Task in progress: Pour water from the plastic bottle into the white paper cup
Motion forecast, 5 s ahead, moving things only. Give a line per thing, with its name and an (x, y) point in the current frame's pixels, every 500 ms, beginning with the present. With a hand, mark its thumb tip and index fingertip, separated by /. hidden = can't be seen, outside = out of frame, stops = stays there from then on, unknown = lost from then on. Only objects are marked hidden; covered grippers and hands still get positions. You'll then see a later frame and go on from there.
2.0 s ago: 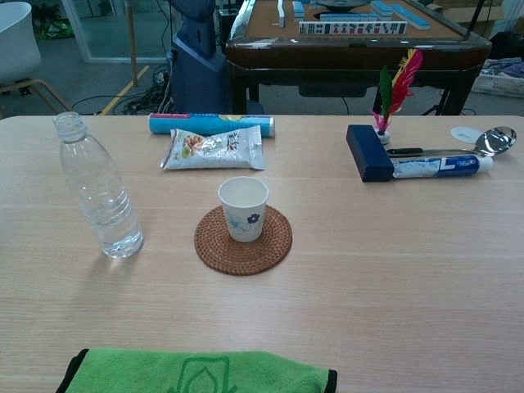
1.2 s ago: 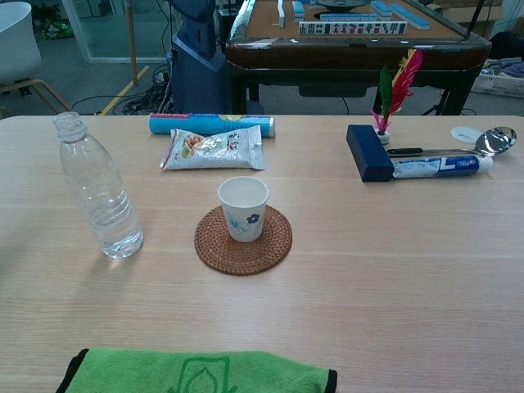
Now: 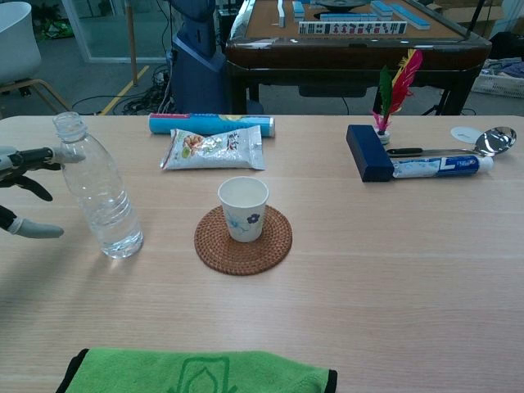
clear plastic bottle: (101, 191) (101, 191) (101, 191) (105, 191) (111, 191) (112, 192) (115, 187) (122, 173) (136, 167) (148, 166) (152, 170)
five-fingered robot hand: (63, 232)/(84, 157) (80, 234)/(97, 164) (94, 233)/(108, 164) (109, 231)/(121, 163) (123, 223)/(129, 156) (127, 224)/(132, 174) (132, 221)/(132, 176) (143, 208)/(139, 162) (152, 206)/(156, 160) (154, 205)/(169, 162) (152, 205)/(173, 164)

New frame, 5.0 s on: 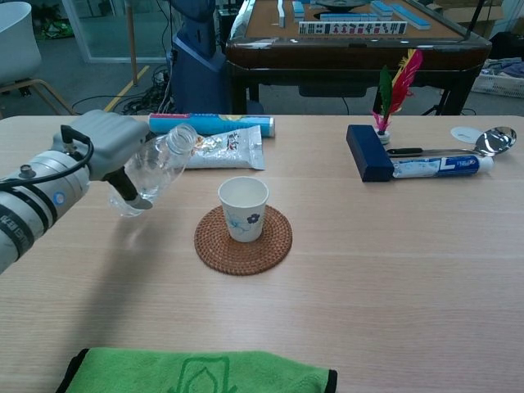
clear plastic bottle: (152, 170) (158, 176) (158, 185) (155, 182) (155, 180) (150, 175) (157, 172) (152, 164) (153, 160) stops
five-fingered robot hand: (151, 205)/(173, 164) (152, 210)/(177, 167) (145, 216)/(174, 174) (140, 212)/(172, 174) (140, 208)/(173, 173) (134, 203)/(170, 169) (138, 201)/(176, 168) (133, 193)/(172, 162) (134, 189)/(173, 159) stops

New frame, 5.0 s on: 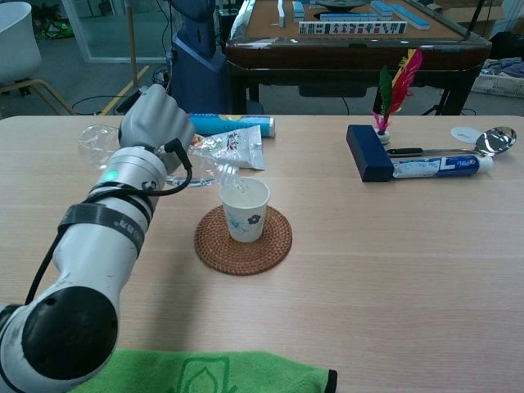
clear plastic bottle: (154, 159) (158, 169) (172, 183) (171, 170) (153, 156) (138, 157) (126, 163) (122, 170) stops
five-fingered robot hand: (134, 188)/(174, 157) (139, 196)/(176, 163) (156, 207)/(189, 170) (164, 203)/(186, 159) (165, 192)/(168, 147) (157, 189)/(150, 148) (148, 193)/(138, 155) (144, 198)/(133, 162) (134, 210)/(130, 160) (104, 212)/(104, 161) (61, 209)/(68, 161)

